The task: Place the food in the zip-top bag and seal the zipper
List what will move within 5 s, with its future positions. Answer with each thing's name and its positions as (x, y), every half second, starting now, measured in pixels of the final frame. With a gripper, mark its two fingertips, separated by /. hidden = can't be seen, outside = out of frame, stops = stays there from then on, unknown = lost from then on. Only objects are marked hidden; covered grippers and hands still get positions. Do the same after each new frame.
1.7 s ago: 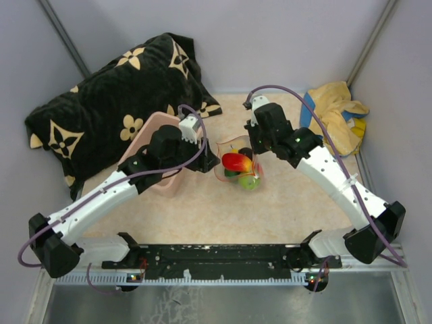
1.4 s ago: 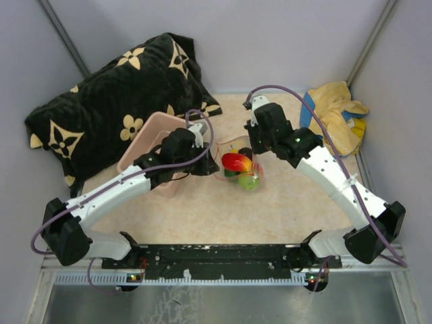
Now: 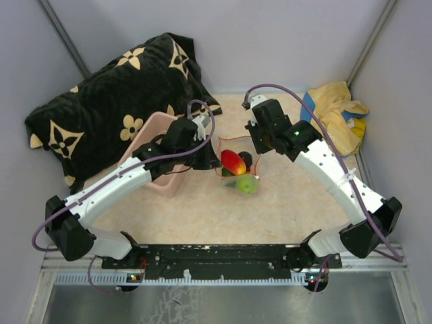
wrinkled dark brown fruit: hidden hidden hidden hidden (169, 144) (168, 143) (168, 141) (174, 137) (197, 144) (221, 154) (237, 159)
green apple: (247, 184) (248, 183) (250, 182) (252, 180) (254, 180) stops
red peach: (247, 169) (247, 169) (248, 169) (249, 169) (250, 169) (250, 169) (251, 169) (252, 168) (257, 167) stops
robot's left gripper: (220, 165)/(221, 165) (195, 152)/(208, 151) (158, 142)/(180, 138) (157, 144)/(176, 139) (159, 144)/(176, 138) (162, 145)/(175, 141) (160, 140)/(173, 136) (165, 136)/(179, 135) (190, 139)/(201, 145) (221, 148)/(230, 158) (237, 152)/(246, 164)
robot's right gripper: (258, 144)/(258, 144) (254, 144)/(254, 144) (249, 142)/(250, 142) (248, 143)/(249, 143) (249, 143)/(249, 143) (249, 143)/(250, 142) (249, 143)/(250, 142) (249, 141)/(249, 141) stops

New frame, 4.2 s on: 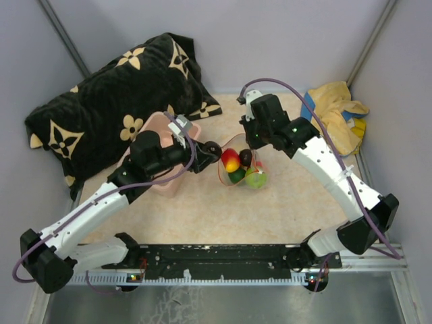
clear zip-top bag with red zipper: (242, 163) (242, 163) (242, 163) (241, 160) (240, 156) (239, 154) (239, 155) stops
pink plastic bin: (159, 155) (159, 155) (159, 155) (159, 155) (159, 155) (159, 155) (154, 164) (148, 168) (144, 167) (142, 167) (141, 166)
red and yellow mango: (231, 160) (231, 159) (231, 156) (229, 153) (227, 150) (227, 149) (227, 151) stops
wrinkled dark brown fruit: (212, 151) (228, 156) (239, 161) (237, 166) (234, 166) (232, 164) (233, 166) stops
brown kiwi: hidden hidden (142, 175) hidden hidden hidden (133, 186) (128, 184) (122, 181) (122, 178) (130, 172)
robot's left gripper: (206, 146)/(216, 155) (230, 154)/(239, 165) (236, 151)/(246, 163) (230, 143)/(246, 160) (206, 139)/(227, 149) (171, 144)/(192, 139) (143, 177)/(163, 167) (115, 179)/(135, 168) (119, 168)/(139, 159) (115, 180)/(136, 171) (126, 176)/(144, 166)
robot's right gripper: (248, 140)/(248, 140) (246, 141)/(247, 140) (246, 141)/(246, 140) (245, 138)/(245, 138) (245, 132)/(246, 131) (246, 131)/(247, 130) (246, 133)/(247, 133) (248, 137)/(248, 137) stops

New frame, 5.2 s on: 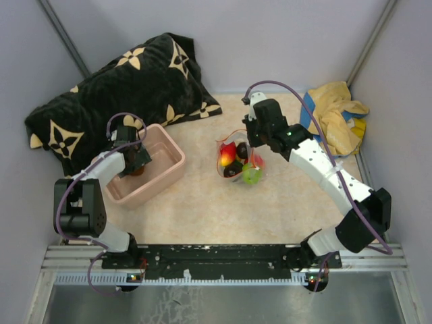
brown kiwi: (136, 168) (137, 169) (135, 163) hidden (194, 143) (215, 146) (234, 148) (237, 150) (239, 154) (239, 156) (239, 157)
robot's left gripper: (127, 173)/(145, 162) (128, 176)/(145, 167) (128, 168)/(143, 160) (137, 152)/(153, 147) (171, 142)/(186, 143) (215, 145)/(228, 156) (232, 146)/(244, 157) (230, 142)/(246, 156) (213, 140)/(231, 152) (201, 163)/(217, 166) (215, 161)/(215, 161)

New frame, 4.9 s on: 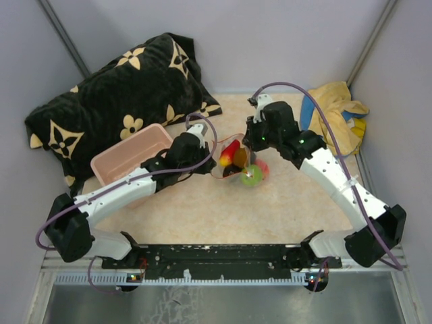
clear zip-top bag with red zipper: (240, 161) (230, 161) (226, 159) (222, 157) (222, 157) (221, 157) (221, 159) (219, 159) (220, 159) (221, 159) (223, 160)
red and yellow mango: (229, 153) (220, 151) (216, 152) (213, 152) (212, 152) (211, 153) (210, 154) (209, 155) stops
wrinkled dark brown fruit: (232, 171) (223, 169) (220, 168) (218, 168) (218, 168) (218, 168) (218, 170) (217, 171) (217, 171) (217, 172) (218, 175)
brown kiwi: (240, 157) (235, 158) (231, 157) (228, 155) (228, 155) (228, 155) (227, 155) stops
green apple: (252, 176) (240, 178) stops
red peach: (261, 169) (250, 172) (246, 171) (243, 170) (242, 171) (242, 171) (240, 177) (239, 181) (239, 181) (240, 181) (242, 183)
robot's left gripper: (215, 163)/(215, 163) (207, 157)/(207, 157) (203, 155)/(203, 155) (203, 155)/(203, 155) (203, 154)/(203, 154) (204, 155)/(204, 155) (201, 154)/(201, 154) (200, 153)/(200, 153) (200, 153)/(200, 153) (194, 147)/(202, 147) (213, 139)/(219, 156)
robot's right gripper: (243, 141)/(244, 141) (249, 140)/(255, 137) (247, 181)/(252, 173) (239, 175)/(243, 169) (243, 171)/(247, 164) (241, 169)/(241, 169) (244, 167)/(245, 166) (240, 172)/(243, 166) (240, 169)/(242, 166) (243, 165)/(243, 164) (243, 165)/(244, 164)

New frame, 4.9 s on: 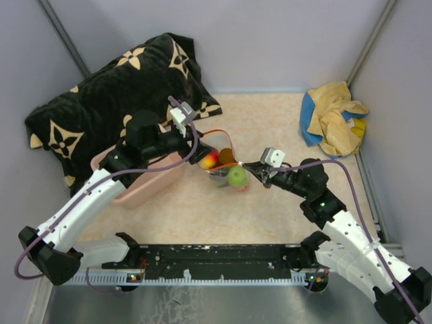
robot's left gripper: (204, 136)/(214, 149) (232, 153)/(230, 170) (244, 162)/(241, 173) (243, 167)/(243, 169) (241, 165)/(240, 166) (240, 165)/(239, 166) (240, 165)/(240, 166) (238, 163)/(238, 164) (232, 164)/(232, 165) (234, 166)/(234, 167) (234, 162)/(234, 163)
robot's right gripper: (243, 164)/(244, 164) (243, 166)/(244, 166) (244, 167)/(244, 167) (244, 168)/(244, 167) (246, 169)/(246, 168) (242, 170)/(245, 162) (239, 166)/(240, 164) (244, 162)/(244, 161) (246, 162)/(247, 160) (235, 168)/(238, 159) (240, 161)/(241, 160)

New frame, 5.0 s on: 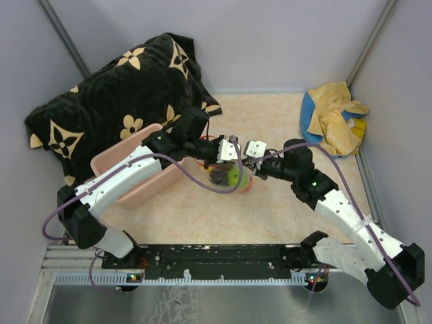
clear zip-top bag with red zipper: (225, 165) (227, 171) (229, 175) (229, 175) (227, 176) (227, 176) (238, 174) (247, 174) (250, 177) (248, 176) (252, 182)
red and yellow mango: (209, 163) (211, 169) (214, 173) (212, 173) (210, 174) (210, 175) (224, 174) (235, 174) (237, 176) (236, 173) (238, 184)
wrinkled dark brown fruit: (219, 176) (225, 177) (229, 176) (228, 178) (227, 180) (228, 181) (241, 177) (252, 176) (255, 178) (254, 177) (256, 189)
brown kiwi: hidden hidden (228, 166) (228, 167) (227, 169) (226, 169) (238, 165) (248, 164) (250, 166) (249, 165) (252, 174)
green apple: (238, 178) (244, 176) (248, 174) (247, 176) (246, 178) (245, 178) (256, 173) (265, 170) (269, 172) (269, 171) (271, 178)
dark green avocado: (225, 184) (229, 187) (232, 189) (231, 189) (229, 190) (229, 190) (241, 187) (251, 186) (255, 188) (253, 188) (255, 193)
red peach: (245, 184) (247, 185) (248, 185) (246, 185) (245, 186) (245, 187) (256, 182) (266, 180) (269, 182) (268, 183) (269, 188)
yellow pear: hidden hidden (215, 189) (214, 187) (212, 187) (212, 189) (224, 187) (234, 188) (236, 191) (233, 189) (238, 193)
robot's left gripper: (234, 162)/(234, 163) (231, 157)/(231, 158) (224, 156)/(224, 157) (225, 161)/(225, 162) (226, 162)/(226, 162) (226, 163)/(226, 164) (224, 162)/(224, 163) (216, 164)/(216, 165) (210, 167)/(210, 169) (202, 143)/(213, 163) (149, 128)/(176, 134)
robot's right gripper: (241, 161)/(241, 160) (256, 155)/(256, 154) (266, 153)/(266, 152) (248, 160)/(252, 148) (232, 167)/(234, 156) (233, 168)/(235, 160) (244, 162)/(245, 161) (263, 157)/(264, 157) (262, 160)/(262, 159) (260, 155)/(271, 143) (295, 129)/(319, 127)

